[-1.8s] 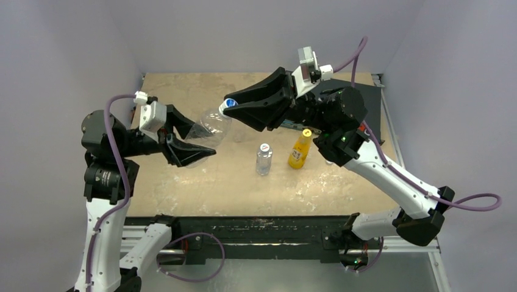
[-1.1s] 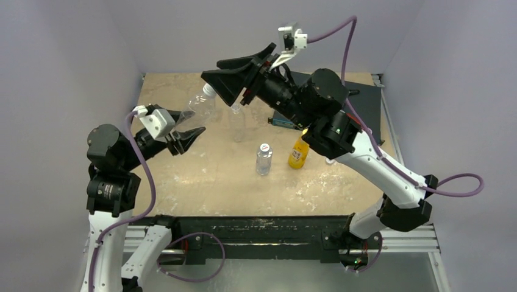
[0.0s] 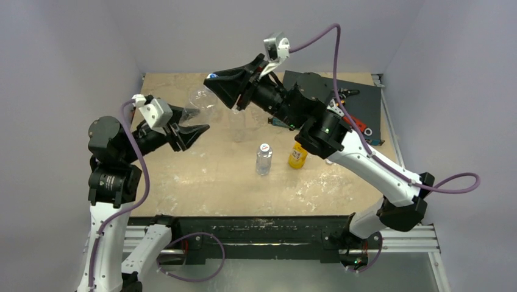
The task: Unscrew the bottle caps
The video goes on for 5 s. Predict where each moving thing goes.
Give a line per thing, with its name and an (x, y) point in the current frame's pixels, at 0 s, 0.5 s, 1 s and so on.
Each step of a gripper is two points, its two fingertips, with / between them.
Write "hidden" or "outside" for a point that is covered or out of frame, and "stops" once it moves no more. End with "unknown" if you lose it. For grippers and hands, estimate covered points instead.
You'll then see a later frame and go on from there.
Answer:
large clear plastic bottle: (200, 102) (206, 123) (203, 106) (201, 105) (200, 106) (203, 115) (206, 125) (205, 122) (203, 110) (202, 108) (203, 124)
blue and white bottle cap: (212, 77) (224, 91) (218, 80) hidden (210, 86) (218, 91) (227, 99) (225, 101) (222, 86) (217, 84) (218, 94)
robot's left gripper: (200, 111)/(208, 123) (215, 124)/(217, 138) (205, 112)/(212, 123) (195, 113)/(204, 124) (194, 113)/(203, 124) (196, 115)/(205, 127) (213, 131)/(216, 146) (205, 123)/(211, 137) (199, 115)/(208, 127) (198, 113)/(207, 125) (209, 125)/(214, 139)
robot's right gripper: (205, 81)/(212, 75) (219, 97)/(220, 86) (217, 79)/(231, 67) (202, 80)/(217, 74) (208, 79)/(216, 77) (209, 83)/(215, 80) (224, 106)/(226, 97) (223, 88)/(239, 77) (203, 91)/(218, 85) (208, 85)/(214, 83) (209, 99)/(211, 91)

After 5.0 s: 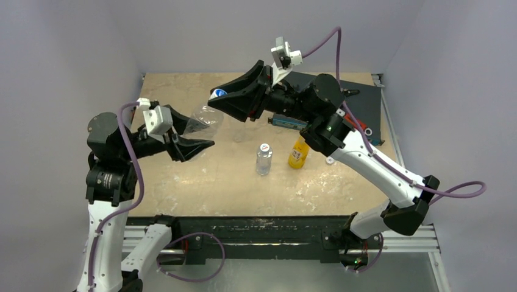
large clear plastic bottle: (203, 126) (206, 135) (192, 105) (194, 101) (196, 103) (206, 125) (207, 135) (202, 117) (201, 113) (203, 116) (204, 116)
blue and white bottle cap: (218, 94) (228, 101) (203, 79) (205, 76) hidden (233, 103) (232, 107) (220, 89) (217, 82) hidden hidden
robot's left gripper: (210, 126)/(214, 140) (217, 136)/(217, 150) (189, 108)/(200, 120) (190, 107)/(201, 117) (193, 110)/(203, 121) (213, 126)/(216, 140) (215, 134)/(217, 149) (200, 116)/(208, 129) (199, 115)/(208, 128) (203, 119)/(210, 132) (203, 119)/(210, 132)
robot's right gripper: (209, 100)/(211, 92) (211, 107)/(215, 86) (218, 76)/(235, 72) (198, 80)/(215, 74) (198, 76)/(205, 73) (217, 96)/(221, 89) (229, 108)/(238, 82) (201, 86)/(220, 75) (211, 79)/(218, 75) (289, 55)/(297, 55) (324, 119)/(331, 123)

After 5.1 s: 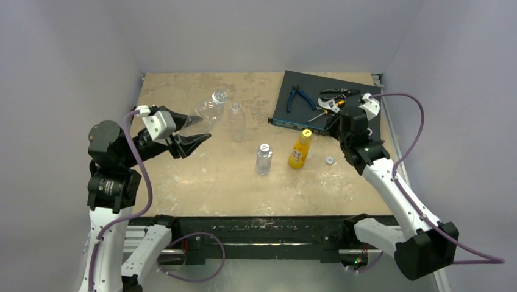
large clear plastic bottle: (204, 116) (203, 116) (203, 116) (206, 114) (209, 112) (209, 116) (209, 124) (225, 117) (254, 104) (263, 110) (259, 121)
robot's left gripper: (203, 119)/(210, 132) (202, 118)/(209, 131) (202, 118)/(209, 131) (202, 117)/(209, 131) (206, 117)/(213, 129) (213, 122)/(218, 134) (214, 126)/(218, 138) (202, 120)/(217, 143) (188, 114)/(210, 127) (180, 113)/(204, 124) (180, 112)/(204, 123)
robot's right gripper: (329, 120)/(336, 124) (325, 141)/(331, 145) (323, 145)/(332, 152) (323, 143)/(334, 151) (312, 91)/(328, 96) (232, 104)/(244, 86) (213, 101)/(217, 95) (223, 92)/(230, 86) (250, 75)/(259, 71) (260, 88)/(268, 86) (256, 97)/(264, 96)

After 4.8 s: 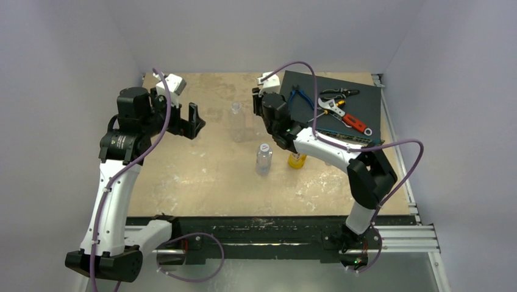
small labelled water bottle: (263, 161) (263, 161) (263, 161) (263, 161) (263, 161) (263, 161) (263, 161) (263, 162) (240, 156) (213, 152) (202, 149)
white bottle cap with red print: (264, 148) (264, 148) (264, 148) (264, 148) (264, 148) (264, 148) (264, 148) hidden hidden (221, 131) (217, 130)
robot's left gripper: (180, 112)/(204, 122) (181, 111)/(205, 123) (181, 107)/(205, 120) (181, 107)/(205, 120) (181, 107)/(205, 120) (185, 109)/(208, 123) (189, 117)/(210, 133) (190, 117)/(210, 133) (198, 135)/(212, 160) (200, 141)/(212, 171) (202, 139)/(212, 164)
robot's right gripper: (256, 96)/(264, 94) (256, 100)/(264, 99) (253, 103)/(266, 101) (251, 102)/(273, 98) (254, 96)/(279, 93) (253, 138)/(275, 132) (255, 145)/(274, 139) (262, 145)/(269, 143) (250, 140)/(257, 138) (220, 128)/(227, 124) (208, 133)/(216, 128)

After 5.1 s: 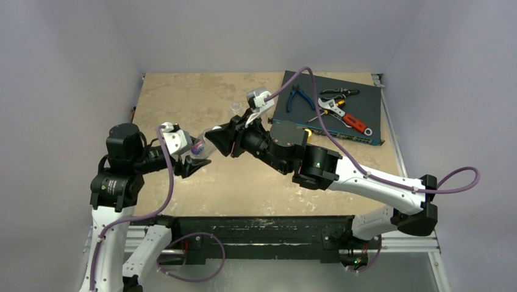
small labelled water bottle: (201, 148) (199, 138) (197, 134) (197, 130) (199, 130) (203, 139) (200, 146) (192, 119) (189, 116) (192, 119) (204, 139)
white bottle cap with red print: (216, 130) (212, 119) (209, 112) (207, 107) hidden (212, 117) (206, 123) (198, 99) (197, 92) (199, 97) (212, 117)
robot's left gripper: (204, 143)/(211, 159) (203, 134)/(211, 149) (202, 128)/(210, 142) (202, 128)/(211, 142) (203, 127)/(212, 140) (213, 137)/(216, 153) (215, 144)/(214, 161) (196, 117)/(206, 130) (192, 112)/(203, 124) (201, 118)/(209, 132) (214, 140)/(215, 156)
robot's right gripper: (207, 132)/(215, 128) (202, 123)/(218, 115) (193, 108)/(209, 102) (195, 107)/(207, 103) (198, 105)/(206, 101) (201, 119)/(207, 111) (195, 134)/(201, 111) (192, 86)/(215, 69) (187, 94)/(199, 86) (197, 99)/(202, 93) (210, 125)/(209, 116)

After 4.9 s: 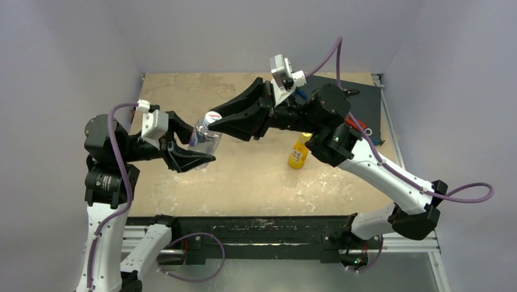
small labelled water bottle: (204, 140) (201, 131) (187, 115) (187, 112) (187, 112) (192, 118) (204, 131) (206, 136) stops
white bottle cap with red print: (212, 119) (210, 108) (196, 89) (195, 88) (195, 88) (202, 94) (241, 80) hidden hidden hidden hidden
robot's left gripper: (214, 138)/(215, 154) (210, 129)/(214, 144) (194, 112)/(204, 124) (191, 112)/(202, 123) (191, 112)/(202, 123) (198, 116)/(207, 128) (214, 134)/(217, 148) stops
robot's right gripper: (209, 123)/(209, 113) (208, 121)/(215, 92) (172, 93)/(198, 76) (183, 87)/(206, 77) (181, 89)/(195, 83) (190, 94)/(199, 89) (220, 85)/(224, 74) (305, 99)/(313, 101) (323, 133)/(331, 136) (325, 151)/(332, 155) (322, 164)/(328, 168)

